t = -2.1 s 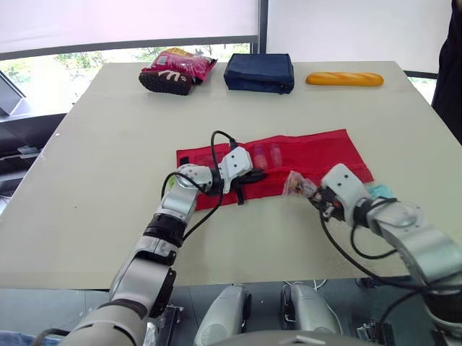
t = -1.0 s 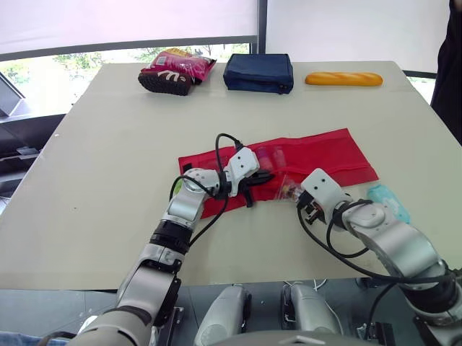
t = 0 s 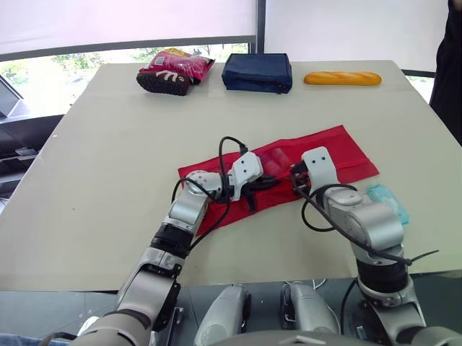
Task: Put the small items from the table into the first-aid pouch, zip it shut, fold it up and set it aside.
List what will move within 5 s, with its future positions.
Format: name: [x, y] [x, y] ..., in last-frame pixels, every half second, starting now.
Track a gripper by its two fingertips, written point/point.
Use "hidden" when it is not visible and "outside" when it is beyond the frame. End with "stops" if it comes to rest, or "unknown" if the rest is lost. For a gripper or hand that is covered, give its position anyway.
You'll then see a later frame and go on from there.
red first-aid pouch: [276, 177] [273, 181] [271, 183] [269, 186] [271, 187] [269, 185] [260, 182] [256, 180] stops
small clear plastic packet: [284, 169] [284, 168] [283, 168] [278, 171] [278, 172] [282, 172] [273, 172] [267, 172] stops
green ring zipper charm: [193, 207] [200, 217] [203, 224] [203, 230] [207, 231] [187, 220] [171, 205] [162, 196] stops
left gripper: [276, 177]/[281, 181] [278, 178]/[281, 182] [278, 181]/[282, 185] [279, 184]/[283, 189] [277, 186]/[282, 190] [266, 186]/[269, 191] [249, 176]/[247, 196] [244, 170]/[241, 201] [248, 170]/[247, 205] [242, 170]/[242, 207] [250, 170]/[248, 209]
right gripper: [284, 174]/[289, 170] [284, 173]/[289, 169] [283, 173]/[288, 169] [275, 176]/[285, 168] [273, 182]/[292, 165] [299, 197]/[324, 181] [362, 220]/[393, 198] [411, 243]/[448, 217] [438, 259]/[461, 234] [438, 255]/[461, 231] [398, 233]/[426, 216]

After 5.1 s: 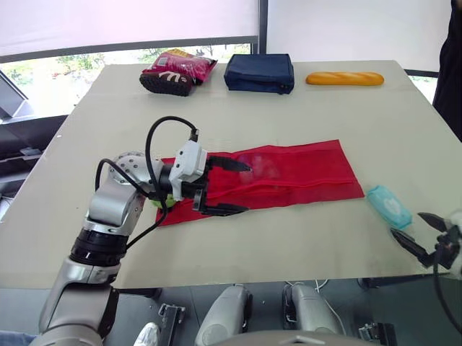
red first-aid pouch: [256, 180] [256, 180] [258, 180] [261, 180] [262, 179] [262, 179] [263, 179] [262, 180] [260, 180] [264, 181] [272, 185]
light blue wipes pack: [388, 206] [388, 206] [388, 206] [388, 206] [388, 206] [388, 206] [388, 206] [392, 208] [393, 212] [352, 202] [336, 179]
green ring zipper charm: [162, 196] [162, 196] [165, 194] [168, 192] [169, 193] [167, 193] [166, 190] [165, 190] [165, 191] [169, 190] [177, 190]
left gripper: [253, 169]/[250, 209] [279, 167]/[277, 206] [294, 167]/[295, 197] [310, 166]/[312, 188] [316, 174]/[319, 183] [314, 174]/[317, 178] [314, 174]/[317, 179] [316, 174]/[318, 179] [318, 174]/[321, 179] [321, 174]/[324, 179] [333, 185]/[336, 190]
right gripper: [390, 228]/[417, 213] [381, 223]/[407, 209] [384, 224]/[413, 204] [386, 224]/[420, 199] [385, 225]/[419, 199] [383, 228]/[418, 204] [382, 220]/[413, 202] [388, 219]/[405, 211] [393, 226]/[405, 220] [354, 215]/[362, 210] [337, 191]/[343, 186]

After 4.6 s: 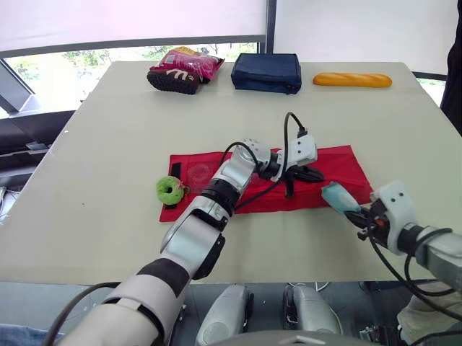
red first-aid pouch: [265, 181] [274, 186] [274, 188] [275, 189] [282, 190] [300, 192] [318, 193] [333, 193] [347, 194] [359, 194] [359, 194]
small clear plastic packet: hidden hidden hidden hidden hidden hidden [329, 185] [341, 186] [357, 187] [369, 187] [369, 187]
light blue wipes pack: [341, 199] [334, 174] [338, 177] [339, 178] [346, 178] [363, 178] [379, 179] [394, 180] [409, 182] [421, 183] [421, 183]
green ring zipper charm: [170, 190] [178, 190] [180, 191] [181, 192] [188, 193] [204, 195] [221, 196] [236, 197] [251, 197] [263, 197] [263, 197]
left gripper: [322, 174]/[325, 180] [336, 188]/[339, 192] [339, 187]/[341, 192] [341, 180]/[344, 191] [330, 168]/[333, 191] [296, 164]/[299, 195] [262, 160]/[266, 200] [243, 161]/[248, 198] [228, 162]/[235, 195] [218, 165]/[225, 194] [232, 174]/[244, 196]
right gripper: [344, 212]/[352, 207] [335, 185]/[341, 181] [337, 207]/[356, 189] [362, 217]/[391, 206] [389, 211]/[417, 209] [402, 210]/[417, 207] [415, 210]/[418, 206] [406, 216]/[414, 203] [392, 224]/[410, 200] [379, 233]/[404, 198] [370, 237]/[394, 196]

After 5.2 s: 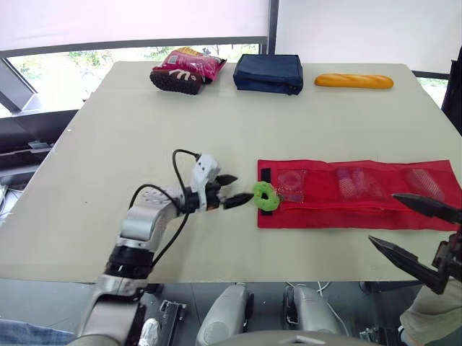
red first-aid pouch: [359, 194] [359, 194] [359, 194] [360, 193] [361, 192] [360, 190] [357, 189] [357, 185] [359, 184] [351, 180] [333, 179]
small clear plastic packet: [369, 187] [369, 187] [369, 187] [370, 187] [372, 186] [371, 185] [368, 183] [360, 179] hidden [351, 174] [344, 172]
light blue wipes pack: [421, 183] [421, 183] [421, 183] [423, 184] [424, 184] [423, 184] [420, 181] [412, 175] [411, 174] [405, 171] [392, 165]
green ring zipper charm: [263, 197] [263, 197] [263, 197] [265, 193] [267, 189] [268, 188] [281, 188] [318, 177] [342, 174] [383, 174] [443, 183]
left gripper: [238, 178]/[254, 195] [253, 165]/[274, 172] [271, 171]/[273, 173] [268, 164]/[270, 166] [267, 157]/[269, 160] [269, 156]/[271, 158] [266, 156]/[268, 158] [259, 165]/[261, 168] [260, 165]/[262, 168] [253, 167]/[255, 170] [240, 168]/[243, 170]
right gripper: [368, 236]/[392, 195] [359, 230]/[383, 189] [346, 231]/[370, 187] [304, 218]/[326, 181] [267, 209]/[284, 180] [259, 205]/[267, 189] [282, 197]/[286, 192] [320, 186]/[326, 182] [349, 182]/[353, 178] [391, 180]/[396, 176] [448, 187]/[454, 184]

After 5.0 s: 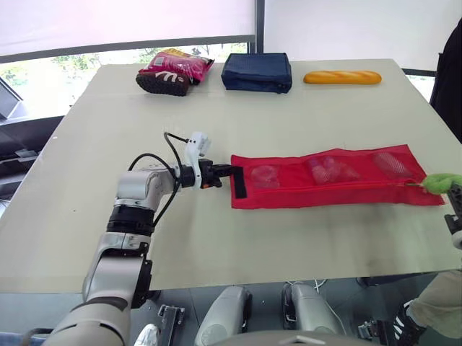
red first-aid pouch: [333, 179] [330, 186] [326, 191] [311, 190] [297, 189] [283, 188] [280, 188] [286, 187] [291, 186] [283, 185] [271, 183]
small clear plastic packet: [344, 172] [341, 180] [335, 186] [321, 185] [307, 183] [292, 182] [289, 181] [294, 181] [299, 181] hidden hidden
light blue wipes pack: [392, 165] [395, 175] [394, 183] [380, 182] [365, 180] [350, 179] [347, 178] [352, 178] [357, 177] hidden hidden
green ring zipper charm: [443, 183] hidden hidden [449, 228] [434, 223] [420, 218] [413, 214] [411, 211] [410, 208] [377, 200] [336, 191]
left gripper: [240, 168]/[243, 170] [237, 167]/[239, 169] [231, 166]/[234, 168] [219, 166]/[222, 168] [211, 153]/[213, 166] [203, 140]/[205, 164] [212, 138]/[211, 170] [233, 143]/[226, 182] [254, 148]/[240, 194] [256, 146]/[243, 194] [254, 142]/[242, 190]
right gripper: [448, 187]/[454, 184] outside outside outside outside [368, 221]/[396, 216] [373, 217]/[396, 213] [381, 212]/[395, 208] [389, 207]/[394, 203] [372, 202]/[381, 194] [349, 197]/[364, 184]

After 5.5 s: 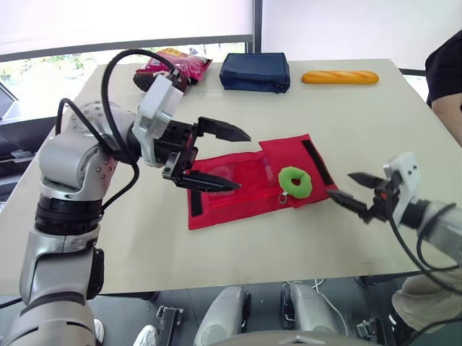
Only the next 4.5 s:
red first-aid pouch: [260, 182] [259, 182] [283, 189] [298, 189] [300, 189] [300, 189] [300, 189] [304, 191] [304, 192] [271, 191]
green ring zipper charm: [295, 182] [286, 191] [312, 211] [331, 216] [334, 216] [334, 216] [334, 216] [338, 218] [338, 218] [299, 219]
left gripper: [251, 139]/[241, 187] [249, 137]/[241, 184] [248, 138]/[242, 185] [248, 140]/[240, 186] [238, 154]/[239, 191] [227, 172]/[239, 196] [215, 189]/[239, 200] [226, 194]/[238, 200] [231, 197]/[235, 200] [199, 192]/[201, 195]
right gripper: [326, 192]/[347, 174] [310, 183]/[317, 177] [337, 199]/[340, 195] [356, 195]/[376, 182] [355, 189]/[375, 170] [350, 185]/[365, 162] [345, 180]/[354, 153] [338, 185]/[351, 148] [334, 185]/[348, 145] [329, 190]/[342, 150]

